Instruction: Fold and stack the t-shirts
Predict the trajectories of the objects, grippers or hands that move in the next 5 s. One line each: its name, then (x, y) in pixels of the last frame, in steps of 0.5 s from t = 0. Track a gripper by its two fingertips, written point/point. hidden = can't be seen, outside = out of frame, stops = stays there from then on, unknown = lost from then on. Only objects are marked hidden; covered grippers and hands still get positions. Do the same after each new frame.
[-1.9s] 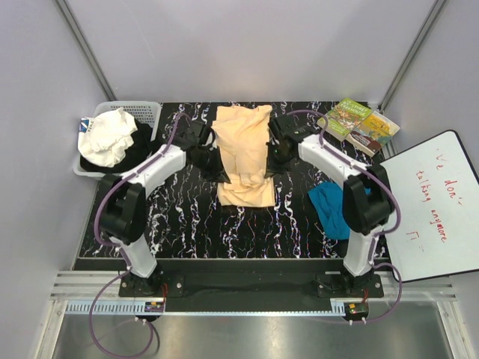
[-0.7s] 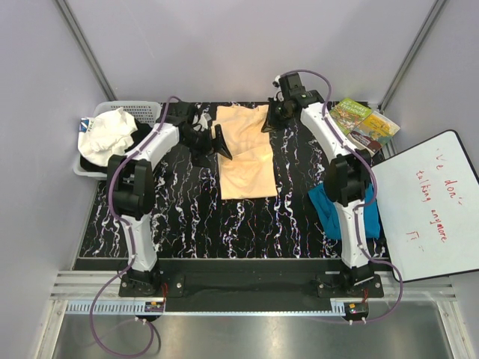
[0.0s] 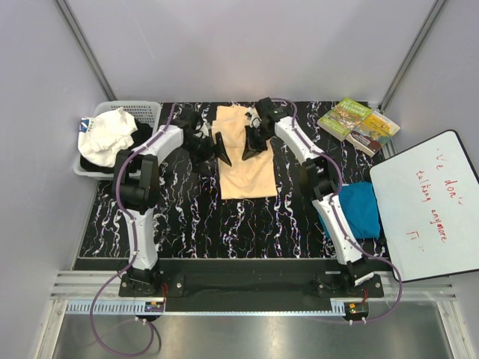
peach t-shirt: (245, 152) (247, 154) (248, 155) (248, 155) (245, 158) (244, 155) (243, 153) (241, 148) (240, 143) stops
robot's left gripper: (212, 174)/(231, 164) (209, 182)/(228, 172) (218, 198)/(234, 188) (231, 199)/(231, 199) (228, 208)/(228, 208) (232, 185)/(232, 185) (230, 157)/(230, 157) (221, 135)/(221, 135) (211, 136)/(223, 122) (209, 143)/(223, 131) (215, 154)/(228, 142)
robot's right gripper: (244, 159)/(244, 159) (257, 154)/(261, 155) (273, 175)/(287, 180) (271, 195)/(275, 197) (272, 202)/(272, 202) (264, 181)/(264, 181) (262, 142)/(262, 142) (261, 125)/(261, 125) (257, 124)/(266, 129) (264, 120)/(277, 127) (262, 138)/(274, 146)

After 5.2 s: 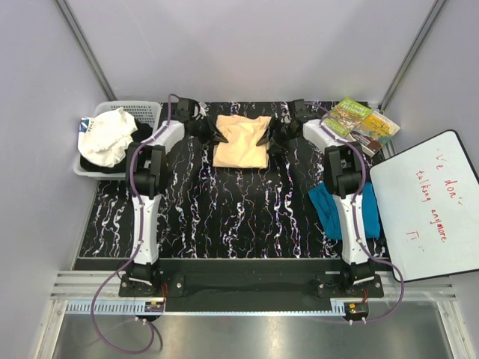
peach t-shirt: (241, 142) (239, 155) (241, 182) (241, 182) (241, 182) (241, 182) (241, 182) (240, 180) (239, 173) (241, 170) (242, 168)
robot's left gripper: (226, 142)/(227, 141) (225, 162)/(225, 162) (210, 192)/(225, 181) (205, 177)/(221, 169) (210, 171)/(221, 166) (217, 166)/(218, 166) (218, 163)/(218, 163) (219, 160)/(219, 160) (220, 142)/(220, 142) (208, 152)/(221, 141) (217, 140)/(217, 140)
robot's right gripper: (257, 146)/(266, 152) (258, 167)/(258, 167) (262, 188)/(270, 193) (258, 164)/(272, 170) (259, 163)/(273, 169) (258, 159)/(272, 164) (259, 158)/(261, 158) (262, 160)/(262, 160) (264, 150)/(264, 150) (271, 151)/(271, 152) (266, 138)/(266, 138)

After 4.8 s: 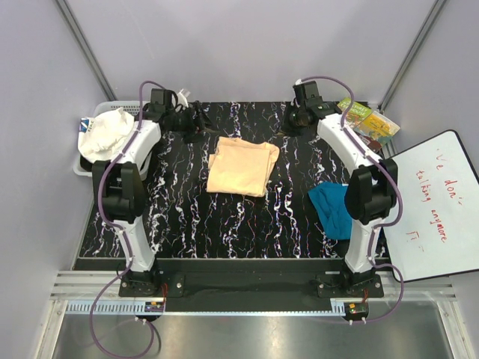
peach t-shirt: (242, 168) (242, 168) (242, 168) (242, 168) (241, 168) (240, 170) (260, 188) (302, 196) (326, 201) (341, 201) (343, 204)
robot's left gripper: (208, 139)/(219, 131) (225, 161)/(225, 161) (224, 172)/(224, 172) (217, 154)/(218, 154) (214, 169)/(215, 169) (214, 173)/(214, 173) (215, 177)/(215, 177) (216, 174)/(216, 174) (217, 175)/(217, 175) (217, 175)/(217, 175) (222, 176)/(224, 175)
robot's right gripper: (276, 134)/(276, 134) (244, 169)/(244, 169) (251, 167)/(251, 167) (258, 152)/(279, 158) (260, 176)/(281, 182) (259, 172)/(259, 172) (285, 189)/(285, 189) (321, 186)/(321, 186) (348, 192)/(348, 192) (363, 196)/(369, 198) (343, 166)/(368, 179)

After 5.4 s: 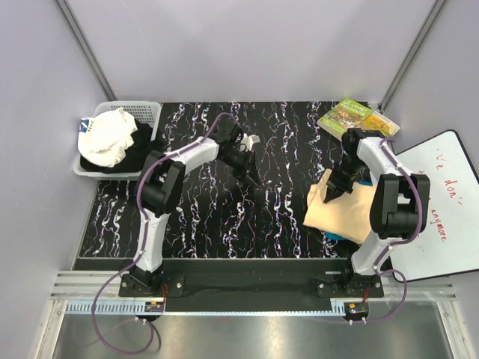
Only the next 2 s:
robot's left gripper: (259, 186)/(261, 185) (253, 186)/(254, 186) (239, 187)/(250, 183) (195, 159)/(216, 157) (164, 174)/(187, 170)
robot's right gripper: (325, 202)/(325, 202) (320, 220)/(320, 220) (323, 197)/(333, 200) (296, 161)/(320, 165) (288, 134)/(311, 137)

